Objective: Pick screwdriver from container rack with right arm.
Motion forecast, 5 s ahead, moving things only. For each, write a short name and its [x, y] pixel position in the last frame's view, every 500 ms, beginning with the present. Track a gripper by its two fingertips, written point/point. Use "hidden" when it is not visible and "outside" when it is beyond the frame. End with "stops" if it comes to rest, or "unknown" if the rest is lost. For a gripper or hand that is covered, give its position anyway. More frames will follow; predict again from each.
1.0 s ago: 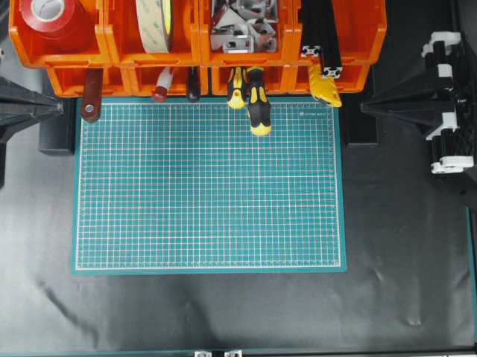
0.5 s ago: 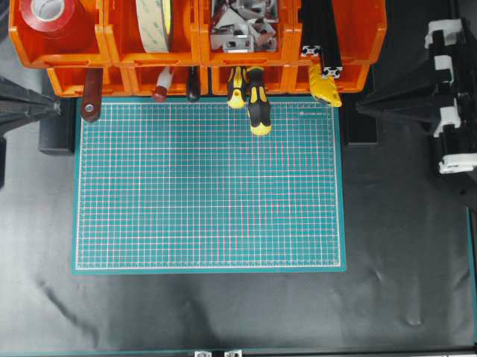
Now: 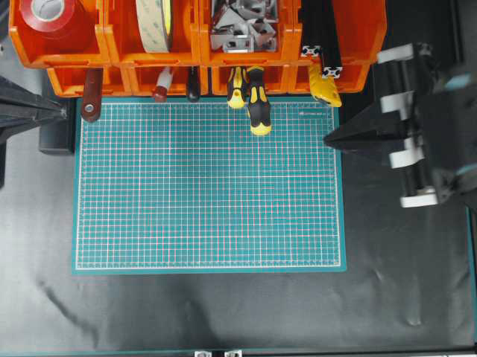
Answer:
large yellow-black screwdriver: [256, 78] [256, 78] [256, 78] [256, 78] [256, 78] [256, 78] [265, 77] [274, 76] [284, 82] [296, 98] [304, 130]
small yellow-black screwdriver: [238, 73] [238, 73] [238, 73] [238, 73] [238, 73] [238, 73] [239, 74] [240, 75] [241, 77] [243, 79] [244, 80]
robot's left gripper: [70, 107]/[69, 114] [70, 108]/[70, 114] [82, 112]/[81, 119] [93, 120]/[92, 127] [92, 121]/[91, 127] [89, 119]/[88, 126] [89, 119]/[88, 126] [81, 119]/[81, 126] [57, 103]/[56, 110] [52, 101]/[51, 108] [44, 101]/[43, 108]
robot's right gripper: [331, 145]/[329, 135] [292, 126]/[291, 117] [291, 145]/[291, 139] [286, 160]/[283, 129] [268, 151]/[261, 116] [257, 135]/[250, 99] [263, 128]/[259, 105] [270, 124]/[269, 104] [293, 142]/[295, 125] [313, 147]/[314, 131] [330, 180]/[332, 167]

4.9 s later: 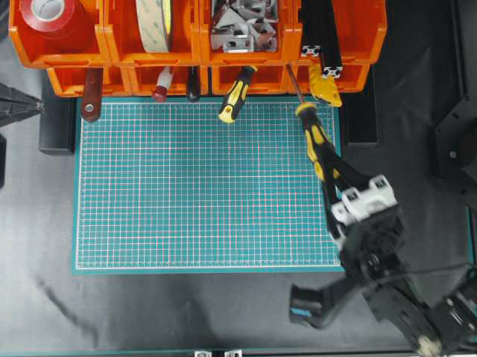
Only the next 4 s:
large yellow-black screwdriver: [306, 111] [296, 206] [273, 240] [238, 227] [226, 213] [221, 200] [216, 188] [218, 189] [221, 190]
robot's left gripper: [44, 101]/[44, 108] [31, 94]/[30, 101] [8, 79]/[7, 87] [10, 93]/[9, 100] [13, 95]/[12, 103] [22, 98]/[21, 105] [23, 99]/[22, 106] [31, 110]/[30, 117] [25, 110]/[24, 117]
robot's right gripper: [322, 170]/[323, 155] [331, 269]/[334, 261] [305, 302]/[302, 297] [273, 274]/[265, 268] [233, 226]/[222, 214] [239, 224]/[227, 212] [252, 234]/[233, 214] [243, 252]/[227, 216] [239, 240]/[248, 180]

